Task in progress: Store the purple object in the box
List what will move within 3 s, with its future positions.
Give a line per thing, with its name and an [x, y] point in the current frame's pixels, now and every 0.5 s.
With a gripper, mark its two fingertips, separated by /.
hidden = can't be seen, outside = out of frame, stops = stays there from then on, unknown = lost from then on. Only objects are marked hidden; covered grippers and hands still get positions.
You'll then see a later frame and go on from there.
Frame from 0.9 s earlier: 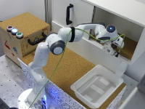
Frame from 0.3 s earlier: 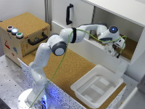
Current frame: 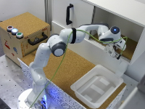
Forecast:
small dark purple block: [115, 47] [114, 51] [109, 62] [105, 72] [102, 82] [103, 83] [103, 84]
gripper: [118, 47]/[115, 45] [115, 51]/[112, 49] [109, 62]/[107, 60] [106, 75]/[104, 73] [105, 82]/[102, 80] [106, 82]/[103, 79] [105, 72]/[98, 67]

